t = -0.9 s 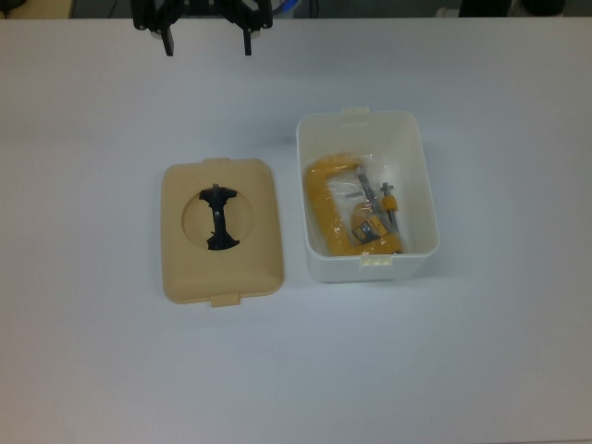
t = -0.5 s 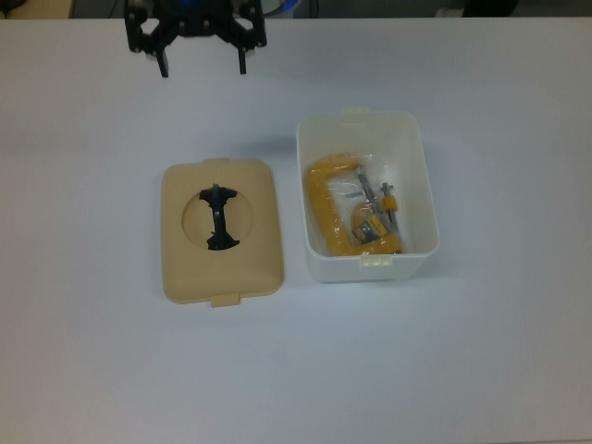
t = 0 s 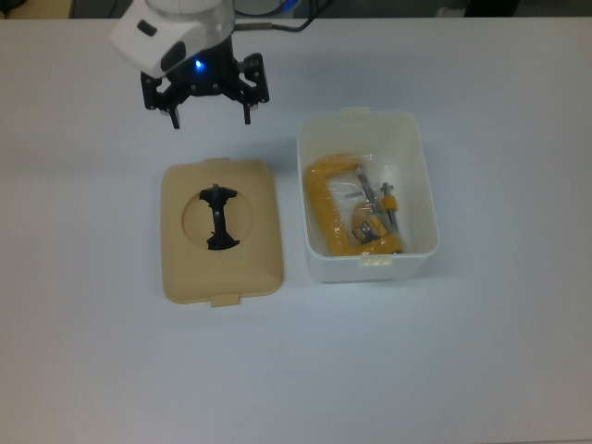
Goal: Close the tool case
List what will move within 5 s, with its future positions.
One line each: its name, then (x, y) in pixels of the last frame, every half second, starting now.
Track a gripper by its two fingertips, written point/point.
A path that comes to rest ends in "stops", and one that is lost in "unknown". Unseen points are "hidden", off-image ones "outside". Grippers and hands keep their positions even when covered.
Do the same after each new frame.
tan case lid with black handle: (222, 230) (222, 230) (222, 230) (222, 230) (220, 231) (199, 218) (178, 169) (233, 153) (316, 155) (351, 165) (362, 179)
gripper: (180, 124)/(245, 120) (180, 168)/(240, 165) (184, 194)/(241, 192) (199, 211)/(234, 209) (214, 212)/(220, 212) (198, 208)/(205, 208) (157, 136)/(165, 136) (220, 126)/(228, 126) (312, 128)/(320, 128) (347, 136)/(355, 136) (361, 154)/(368, 154)

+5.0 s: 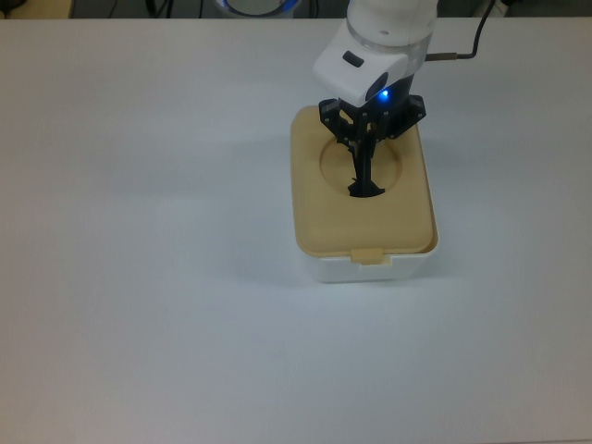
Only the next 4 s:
gripper: (361, 154)/(368, 154) (355, 155)/(372, 154) (334, 146)/(389, 145) (267, 84)/(337, 89) (192, 70)/(261, 79) (154, 48)/(224, 58) (129, 42)/(199, 55) (134, 42)/(204, 52) (137, 42)/(207, 52)

